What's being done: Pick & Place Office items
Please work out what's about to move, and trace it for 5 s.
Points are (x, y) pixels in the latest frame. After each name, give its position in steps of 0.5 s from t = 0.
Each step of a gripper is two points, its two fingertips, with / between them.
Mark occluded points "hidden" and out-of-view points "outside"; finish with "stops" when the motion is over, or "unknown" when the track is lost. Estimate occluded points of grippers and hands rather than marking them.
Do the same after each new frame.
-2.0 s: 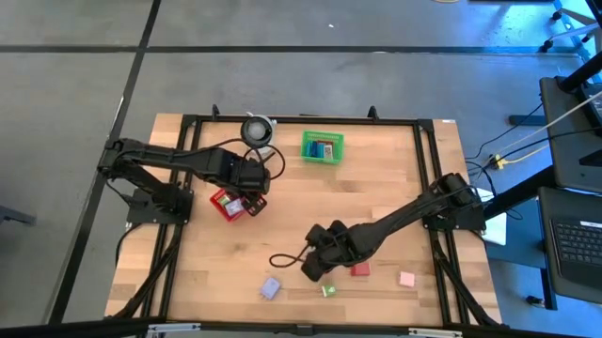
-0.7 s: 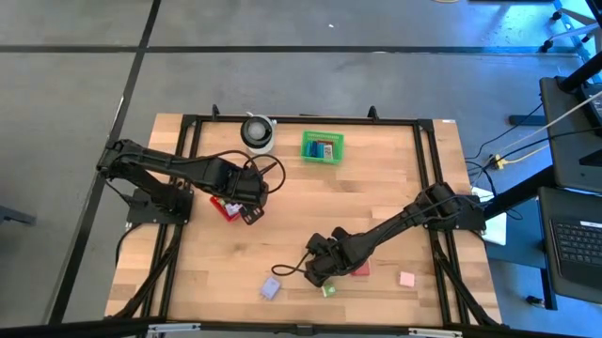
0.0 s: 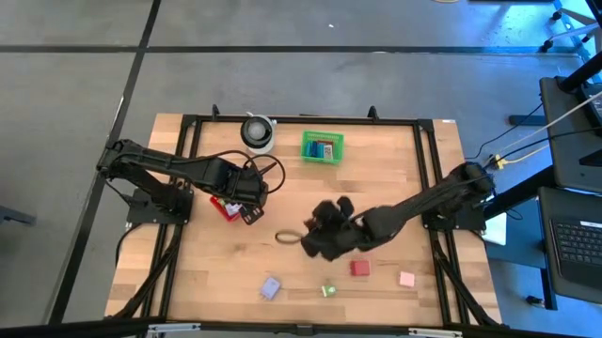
dark red flat item: (313, 226) (318, 176) (317, 143) (324, 149) hidden hidden hidden (328, 150) stops
robot's left gripper: (243, 191)/(252, 204) (245, 179)/(255, 191) (246, 166)/(256, 179) (245, 167)/(256, 180) (245, 163)/(257, 175) (244, 156)/(256, 167) (244, 156)/(256, 168) (244, 153)/(256, 166) (245, 171)/(256, 182) (244, 180)/(257, 190) (244, 185)/(258, 194)
robot's right gripper: (305, 221)/(312, 214) (311, 170)/(319, 160) (311, 139)/(320, 131) (316, 136)/(324, 130) (321, 140)/(328, 134) (319, 146)/(330, 137) (337, 169)/(350, 159) (348, 220)/(359, 209) (356, 260)/(357, 243) (347, 278)/(351, 258) (362, 279)/(360, 253)

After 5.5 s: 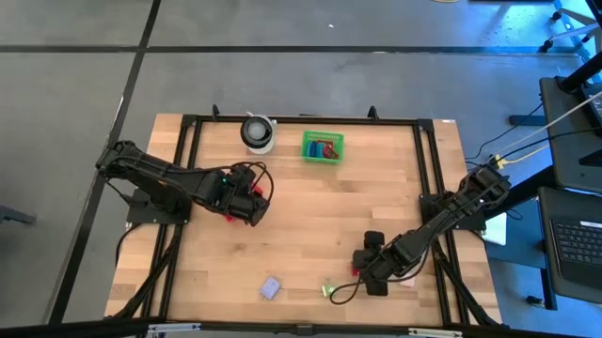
red wall charger: (360, 269) (356, 261) (341, 226) (322, 183) (319, 188) (316, 193) (315, 197) (312, 199) (307, 202) (282, 199) (258, 197)
robot's left gripper: (244, 185)/(258, 194) (244, 184)/(258, 192) (245, 183)/(258, 191) (253, 170)/(264, 183) (279, 172)/(277, 188) (312, 190)/(304, 204) (320, 188)/(312, 202) (318, 196)/(313, 204) (316, 198)/(312, 204) (261, 192)/(260, 200) (235, 192)/(236, 200)
robot's right gripper: (363, 278)/(363, 254) (362, 273)/(363, 258) (340, 239)/(347, 229) (314, 181)/(321, 172) (315, 197)/(320, 192) (314, 199)/(320, 196) (316, 206)/(319, 202) (314, 205)/(316, 201) (315, 207)/(317, 200) (335, 220)/(336, 212) (333, 218)/(338, 206)

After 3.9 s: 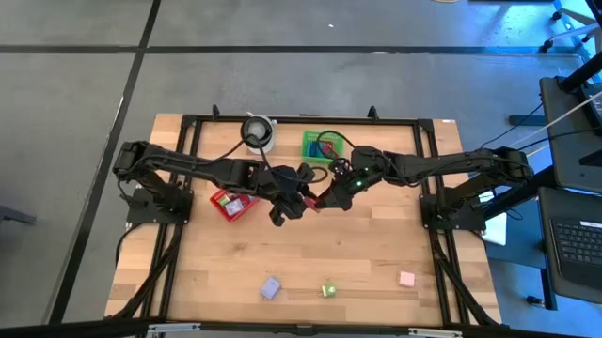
red wall charger: (311, 203) (287, 200) (263, 197) (239, 194) stops
pink wall charger: (406, 279) (406, 279) (406, 279) (406, 279) hidden hidden hidden hidden hidden hidden (314, 173)
robot's left gripper: (316, 198)/(312, 204) (277, 196)/(275, 203) (235, 192)/(235, 199) (240, 188)/(241, 198) (247, 179)/(248, 188) (247, 177)/(249, 185) (248, 173)/(250, 182) stops
robot's right gripper: (315, 207)/(316, 201) (332, 217)/(333, 210) (334, 220)/(338, 209) (327, 212)/(332, 200) (376, 237)/(388, 224) (405, 272)/(410, 252) (409, 288)/(410, 266) (405, 288)/(406, 270) (395, 283)/(398, 271) (343, 220)/(351, 211) (309, 175)/(318, 166)

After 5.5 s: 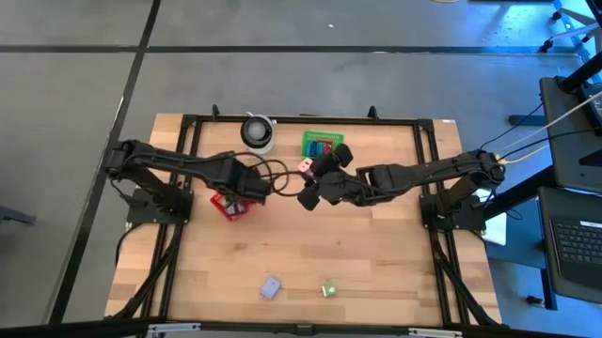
pink wall charger: (307, 167) (298, 157) (289, 148) (281, 139) (280, 136) (279, 134) (279, 133) (278, 134) (277, 134) hidden hidden
robot's left gripper: (235, 179)/(237, 188) (250, 172)/(254, 181) (266, 167)/(270, 183) (269, 142)/(280, 159) (271, 134)/(283, 151) (273, 133)/(282, 145) (273, 134)/(280, 143) (273, 134)/(280, 143) (272, 133)/(279, 141) (270, 145)/(276, 153) (235, 184)/(239, 191)
robot's right gripper: (300, 170)/(309, 159) (292, 168)/(300, 157) (279, 166)/(286, 154) (272, 142)/(279, 133) (272, 140)/(279, 130) (271, 141)/(277, 130) (270, 142)/(277, 129) (269, 145)/(278, 128) (277, 148)/(287, 130) (307, 162)/(316, 144) (310, 161)/(320, 143)

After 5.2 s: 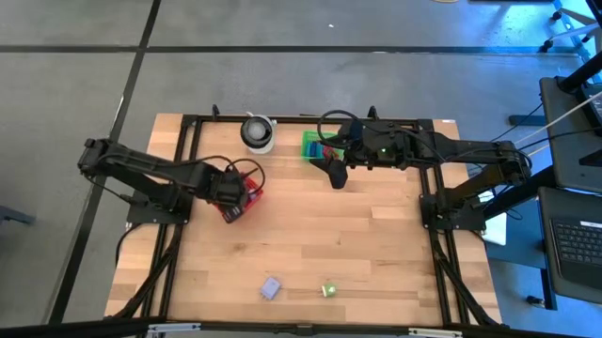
robot's left gripper: (227, 193)/(232, 200) (227, 199)/(231, 206) (229, 196)/(235, 206) (258, 199)/(264, 209) (270, 257)/(274, 269) (266, 280)/(274, 291) (263, 280)/(274, 290) (259, 270)/(271, 278) (258, 272)/(267, 279) (268, 274)/(273, 278) (311, 233)/(315, 241)
robot's right gripper: (310, 161)/(320, 143) (310, 164)/(320, 146) (319, 175)/(330, 158) (314, 203)/(322, 183) (333, 238)/(336, 214) (340, 253)/(341, 227) (340, 254)/(342, 228) (342, 256)/(341, 229) (343, 256)/(341, 229) (342, 255)/(341, 228) (338, 244)/(339, 217)

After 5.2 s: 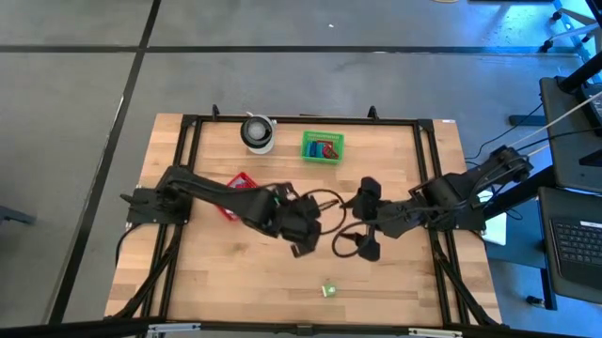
robot's left gripper: (304, 214)/(308, 222) (276, 169)/(280, 178) (252, 171)/(256, 177) (238, 185)/(242, 190) (234, 183)/(242, 191) (251, 172)/(258, 183) (261, 177)/(268, 185) (261, 189)/(268, 197) stops
robot's right gripper: (338, 236)/(340, 209) (334, 196)/(343, 172) (331, 179)/(343, 157) (331, 165)/(345, 145) (331, 163)/(345, 143) (330, 165)/(344, 146) (328, 199)/(337, 178) (324, 248)/(327, 224) (331, 298)/(323, 275) (329, 298)/(324, 280) (326, 290)/(325, 281)

